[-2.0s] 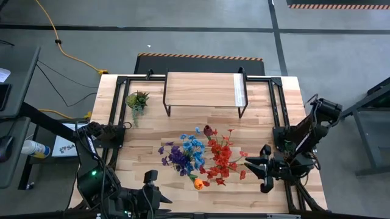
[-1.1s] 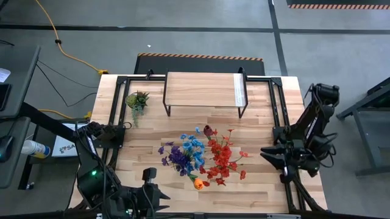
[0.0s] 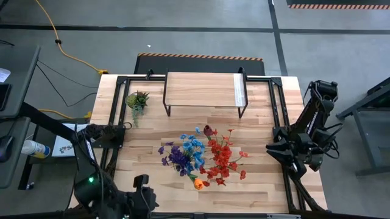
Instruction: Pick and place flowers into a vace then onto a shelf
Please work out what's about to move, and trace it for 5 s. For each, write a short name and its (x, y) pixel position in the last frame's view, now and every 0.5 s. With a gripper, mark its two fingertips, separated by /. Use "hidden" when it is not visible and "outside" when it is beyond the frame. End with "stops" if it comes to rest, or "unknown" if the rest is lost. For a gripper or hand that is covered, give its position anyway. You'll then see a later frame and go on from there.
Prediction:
robot's left gripper: (158, 205)/(158, 213) (166, 215)/outside outside (171, 218)/outside (165, 203)/(168, 208) (169, 191)/(173, 195) (172, 179)/(176, 183) (177, 179)/(181, 183) (179, 179)/(185, 185) (178, 175)/(187, 183) (178, 169)/(186, 177)
robot's right gripper: (267, 151)/(266, 147) (269, 148)/(267, 144) (270, 148)/(268, 144) (273, 145)/(271, 141) (284, 145)/(281, 140) (291, 144)/(287, 140) stops

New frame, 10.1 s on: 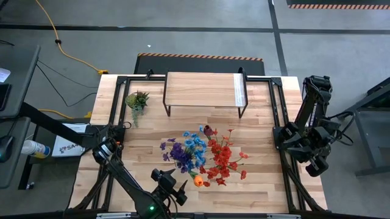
blue and purple flowers in glass vase: (186, 156) (186, 156) (186, 156) (186, 156) (186, 156) (186, 156) (185, 156) (183, 156) (180, 156) (177, 153) (174, 150)
robot's left gripper: (174, 169)/(187, 180) (176, 165)/(188, 177) (174, 161)/(187, 172) (173, 159)/(186, 168) (176, 156)/(189, 165) (177, 155)/(191, 164) (178, 155)/(189, 162) (179, 156)/(187, 161) (178, 157)/(185, 162) (170, 159)/(178, 163) (169, 156)/(177, 160)

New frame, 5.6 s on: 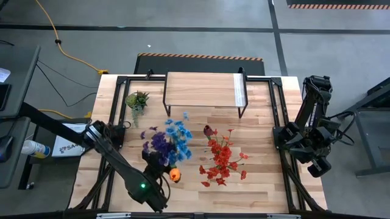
blue and purple flowers in glass vase: (169, 147) (166, 120) (169, 88) (166, 57) (170, 39) (193, 38) (203, 43) (199, 48) (185, 55) (183, 59) (181, 62)
robot's left gripper: (170, 149)/(178, 154) (168, 127)/(177, 133) (167, 96)/(177, 101) (160, 68)/(171, 72) (165, 55)/(175, 57) (185, 52)/(194, 55) (190, 55)/(198, 59) (189, 64)/(197, 69) (180, 69)/(188, 73) (177, 74)/(184, 77) (176, 75)/(183, 78)
robot's right gripper: (289, 150)/(285, 145) (293, 146)/(289, 141) (294, 142)/(290, 137) (294, 142)/(290, 137) (294, 142)/(290, 137) (294, 142)/(290, 137) (293, 142)/(290, 137) (293, 142)/(290, 137) (289, 141)/(285, 136) (289, 136)/(286, 131) (289, 136)/(286, 131)

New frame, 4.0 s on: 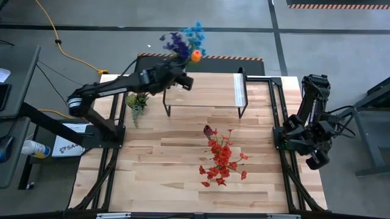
blue and purple flowers in glass vase: (185, 55) (183, 59) (181, 62) stops
robot's left gripper: (180, 69)/(188, 73) (177, 74)/(184, 77) (176, 75)/(183, 78) (177, 76)/(185, 80) (176, 78)/(185, 82) (177, 78)/(185, 82) (177, 78)/(185, 82) (176, 78)/(186, 83) (173, 76)/(187, 82) (173, 76)/(187, 84) (176, 82)/(189, 92)

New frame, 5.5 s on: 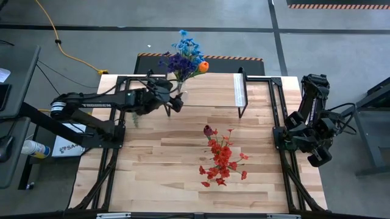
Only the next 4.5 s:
robot's left gripper: (170, 83)/(184, 93) (159, 89)/(171, 100) (160, 107)/(168, 122) (158, 119)/(164, 134) (156, 124)/(163, 138) (156, 127)/(161, 143) (156, 130)/(160, 145) stops
robot's right gripper: (292, 137)/(288, 132) (291, 138)/(288, 133) (287, 167)/(282, 163) (276, 183)/(272, 179) (260, 187)/(257, 183) (236, 175)/(236, 172) (231, 172)/(231, 168) (227, 168)/(227, 159) (226, 168)/(226, 157) (225, 166)/(225, 155)

